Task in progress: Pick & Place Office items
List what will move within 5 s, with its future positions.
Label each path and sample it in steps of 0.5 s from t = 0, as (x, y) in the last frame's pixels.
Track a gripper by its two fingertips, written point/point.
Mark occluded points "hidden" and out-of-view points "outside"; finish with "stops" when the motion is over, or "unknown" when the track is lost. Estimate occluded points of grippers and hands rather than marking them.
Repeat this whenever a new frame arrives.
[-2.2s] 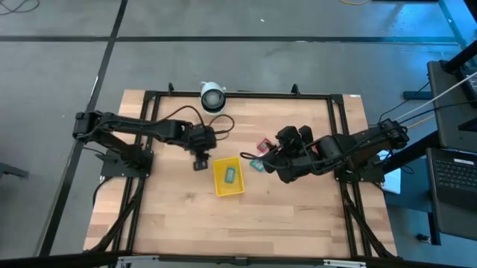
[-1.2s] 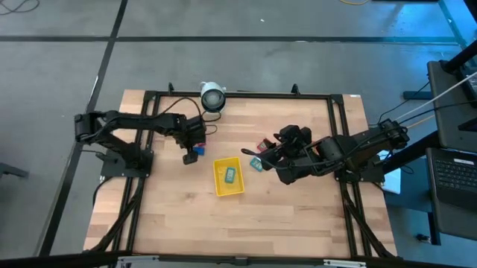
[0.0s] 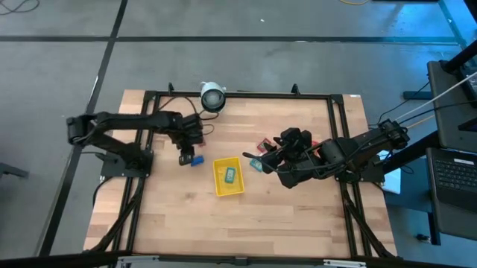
blue eraser: (197, 160) (197, 161) (198, 163) (198, 163) (199, 160) (215, 159) (223, 167) (222, 177) stops
robot's left gripper: (194, 155)/(194, 155) (192, 155)/(192, 160) (197, 155)/(196, 167) (199, 156)/(198, 168) (199, 159)/(198, 166) (213, 155)/(212, 163) (226, 159)/(225, 170) (208, 136)/(210, 148) (189, 126)/(196, 134) (197, 136)/(197, 147) (200, 131)/(190, 139)

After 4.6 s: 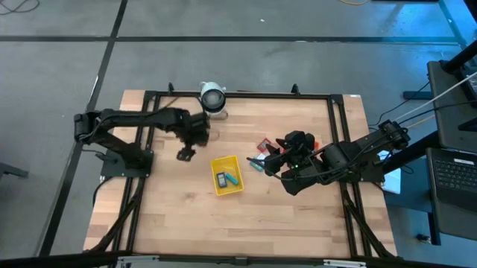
red eraser: (199, 139) hidden hidden hidden hidden hidden hidden hidden (221, 160) (223, 162) (227, 164)
robot's left gripper: (199, 140)/(196, 152) (195, 130)/(185, 136) (209, 135)/(200, 143) (208, 138)/(197, 144) (206, 135)/(196, 142) (206, 136)/(196, 143) (204, 139)/(197, 145) (204, 142)/(199, 146) (222, 150)/(217, 157) (230, 165)/(226, 173) (232, 158)/(228, 171)
robot's right gripper: (267, 145)/(276, 140) (267, 147)/(277, 141) (268, 152)/(278, 146) (269, 155)/(278, 149) (271, 156)/(280, 150) (273, 157)/(282, 151) (277, 157)/(286, 152) stops

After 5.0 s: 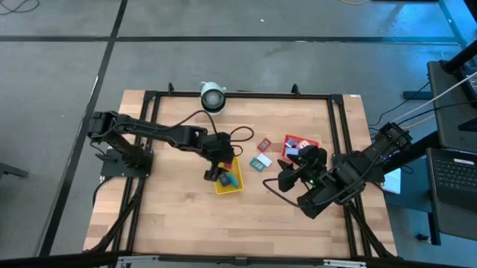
white eraser: (265, 159) hidden hidden hidden hidden (265, 161) hidden hidden hidden (229, 171) (228, 169)
robot's left gripper: (232, 158)/(228, 171) (221, 143)/(219, 158) (216, 135)/(216, 152) (217, 133)/(217, 150) (217, 128)/(218, 146) (217, 127)/(218, 145) (217, 127)/(218, 145) (217, 127)/(218, 145) (215, 125)/(217, 143) (203, 116)/(206, 133) (196, 110)/(200, 128)
robot's right gripper: (278, 160)/(288, 155) (278, 171)/(288, 165) (269, 161)/(278, 154) (264, 163)/(275, 154) (264, 166)/(274, 157) (260, 162)/(270, 153) (262, 166)/(272, 156) (262, 169)/(268, 161) (258, 169)/(263, 163) (232, 178)/(237, 171) (230, 174)/(236, 167)

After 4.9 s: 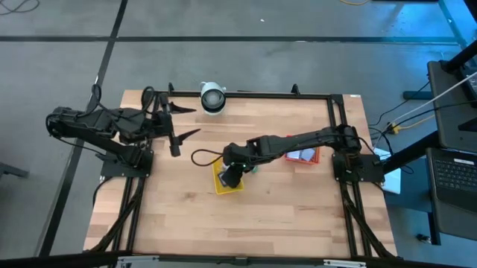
teal eraser: (251, 166) hidden hidden hidden (249, 166) (249, 166) (248, 165) (244, 167) (230, 173) (229, 179) (230, 181)
robot's left gripper: (197, 111)/(201, 128) (196, 110)/(200, 128) (197, 111)/(201, 128) (196, 105)/(201, 123) (195, 100)/(201, 118) (194, 100)/(201, 117) (193, 99)/(200, 117) (189, 97)/(196, 114) (189, 97)/(195, 115) (189, 100)/(195, 118) (185, 98)/(191, 116)
robot's right gripper: (231, 173)/(236, 167) (248, 172)/(254, 162) (253, 177)/(259, 167) (250, 174)/(257, 163) (251, 173)/(258, 161) (253, 173)/(258, 164) (254, 172)/(257, 166) (250, 177)/(254, 171) (237, 178)/(241, 173) (230, 174)/(238, 165) (247, 137)/(259, 134)

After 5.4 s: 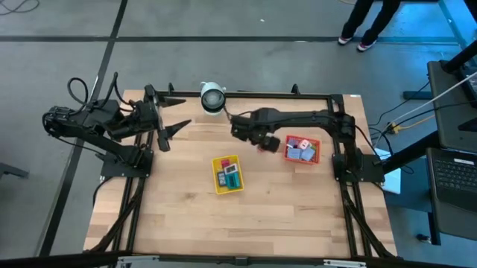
red eraser: (264, 145) (264, 145) (264, 145) (264, 145) (264, 145) (263, 145) (262, 144) hidden (222, 179) stops
robot's left gripper: (186, 101)/(192, 119) (179, 103)/(182, 122) (173, 99)/(177, 118) (173, 99)/(177, 118) (173, 98)/(177, 117) (175, 98)/(179, 117) (176, 98)/(180, 117) (175, 96)/(180, 115) (176, 97)/(181, 115) (166, 111)/(167, 129) (175, 122)/(175, 136)
robot's right gripper: (249, 139)/(261, 144) (257, 143)/(268, 150) (253, 137)/(263, 144) (256, 145)/(266, 152) (258, 145)/(268, 153) (261, 145)/(268, 151) (253, 150)/(260, 154) (236, 173)/(244, 175) (221, 176)/(231, 177) (250, 164)/(263, 164) (273, 149)/(284, 146)

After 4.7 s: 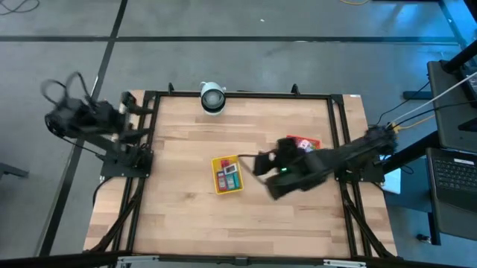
robot's left gripper: (157, 113)/(156, 129) (184, 129)/(185, 143) (184, 130)/(186, 143) (188, 132)/(191, 143) stops
robot's right gripper: (258, 155)/(271, 153) (272, 155)/(283, 151) (286, 160)/(296, 154) (306, 163)/(311, 158) (293, 169)/(298, 162) (285, 162)/(286, 152) (293, 167)/(292, 156) (303, 167)/(299, 155) stops

